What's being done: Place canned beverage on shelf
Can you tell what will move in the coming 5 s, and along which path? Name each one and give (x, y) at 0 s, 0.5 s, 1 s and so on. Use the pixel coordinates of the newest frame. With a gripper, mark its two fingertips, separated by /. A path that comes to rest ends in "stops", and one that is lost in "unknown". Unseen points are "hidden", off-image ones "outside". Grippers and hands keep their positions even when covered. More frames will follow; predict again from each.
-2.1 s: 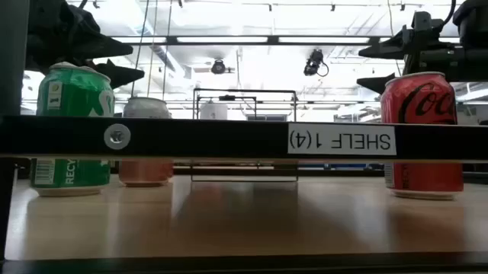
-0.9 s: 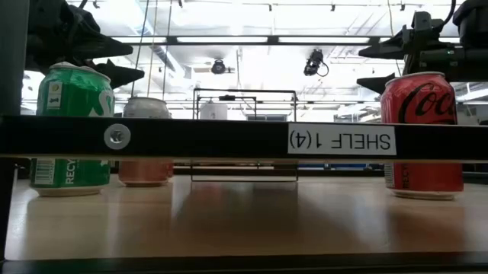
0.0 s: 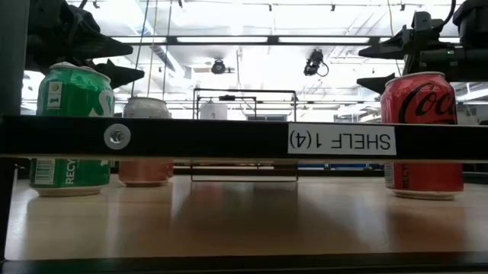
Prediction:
robot's left gripper: (144, 73)/(132, 50) (144, 73)/(132, 50) (139, 18)/outside (138, 16)/outside (130, 1)/outside (131, 1)/outside (131, 3)/outside (149, 12)/outside outside outside outside
robot's right gripper: (356, 55)/(355, 82) (356, 55)/(355, 82) (356, 55)/(355, 82) (357, 51)/(356, 78) (370, 16)/(359, 52) (371, 17)/(361, 53) (370, 25)/(360, 60) (344, 20)/(343, 55) outside/(327, 27) outside/(332, 27) (366, 27)/(362, 55)

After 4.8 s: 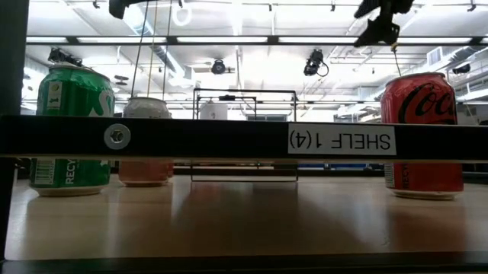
slim blue and silver can: hidden hidden hidden hidden hidden hidden (373, 126) (333, 87) (297, 63) (279, 70) (281, 86)
robot's left gripper: outside outside (166, 3)/outside (166, 4)/outside (166, 4)/outside (165, 7)/outside (164, 8)/outside (164, 9)/outside (176, 12)/outside (152, 30)/(157, 2) (146, 38)/(149, 16)
robot's right gripper: (355, 18)/(354, 46) (398, 52)/(379, 78) (405, 90)/(376, 105) (412, 119)/(386, 128) (428, 136)/(399, 143) (419, 136)/(402, 142) (382, 123)/(384, 128) (342, 88)/(343, 100) (312, 56)/(307, 71) (283, 52)/(280, 68) (284, 83)/(281, 93)

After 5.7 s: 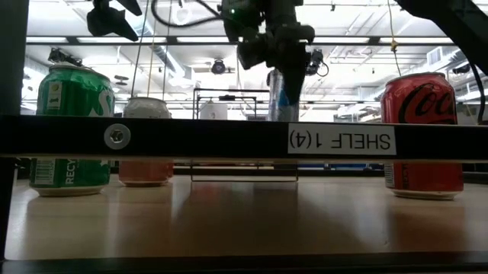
slim blue and silver can: (283, 109) (285, 111) (287, 113) (288, 114) (287, 114) (278, 113) (240, 102) (215, 80) (231, 92) (247, 103) (259, 113)
robot's left gripper: (137, 40)/(140, 15) (137, 40)/(141, 15) (137, 40)/(141, 15) (137, 40)/(141, 15) (137, 40)/(141, 15) (137, 40)/(140, 15) (138, 39)/(141, 14) (137, 38)/(140, 12) (150, 34)/(152, 7) (161, 50)/(160, 31) (143, 27)/(143, 8)
robot's right gripper: (295, 102)/(290, 110) (302, 109)/(294, 116) (296, 96)/(290, 105) (296, 77)/(290, 87) (288, 83)/(281, 92) (281, 84)/(275, 93) (245, 73)/(245, 84) (223, 48)/(228, 64) (232, 55)/(237, 70) (250, 66)/(252, 79) (260, 83)/(260, 91)

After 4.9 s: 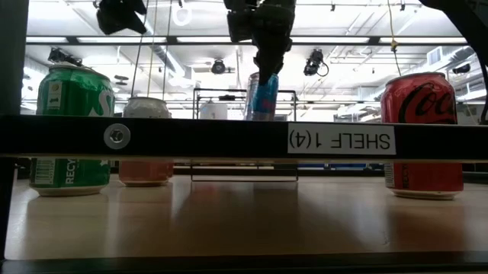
slim blue and silver can: (260, 113) (256, 115) (256, 115) (254, 115) (245, 114) (240, 114) (229, 115) (226, 115) (216, 115) stops
robot's left gripper: (145, 32)/(145, 13) (142, 22)/(141, 2) (140, 24)/(139, 4) (136, 22)/(136, 1) (134, 20)/outside (134, 19)/outside (134, 19)/outside (134, 19)/outside (134, 19)/outside (133, 20)/outside (134, 21)/(130, 1)
robot's right gripper: (262, 83)/(262, 92) (256, 81)/(255, 91) (275, 70)/(272, 81) (274, 87)/(271, 95) (261, 96)/(263, 103) (247, 93)/(256, 102) (236, 94)/(246, 103) (233, 109)/(240, 115) (224, 105)/(231, 112) (272, 82)/(274, 95) (306, 56)/(306, 74)

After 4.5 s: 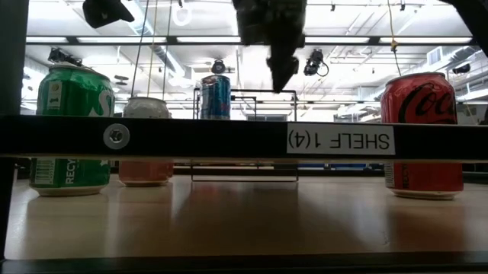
red Coca-Cola can: (422, 135) (422, 135) (422, 135) (422, 135) (422, 135) (396, 122) (340, 96) (293, 85) (274, 96) (277, 104) (280, 113)
robot's left gripper: (133, 21)/outside (134, 21)/(130, 1) (142, 20)/(137, 5) (144, 19)/(139, 3) (144, 19)/(139, 3) (144, 19)/(139, 4) (144, 19)/(139, 4) (149, 15)/outside stops
robot's right gripper: (275, 79)/(276, 92) (309, 56)/(310, 74) (360, 49)/(359, 75) (392, 71)/(397, 99) (423, 111)/(424, 131) (418, 117)/(415, 132) (334, 77)/(342, 93) (286, 69)/(296, 84) (283, 89)/(278, 98) (288, 94)/(274, 101) (295, 106)/(279, 111)

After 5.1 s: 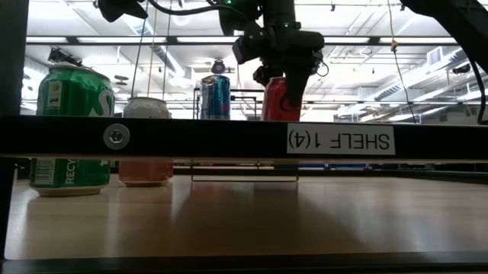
robot's right gripper: (295, 106)/(279, 111) (294, 104)/(278, 111) (297, 108)/(280, 108) (298, 105)/(282, 108) (285, 93)/(273, 98) (278, 59)/(273, 71) (299, 51)/(300, 66) (298, 97)/(303, 107) (294, 111)/(291, 116) (298, 113)/(286, 114) (298, 106)/(309, 119)

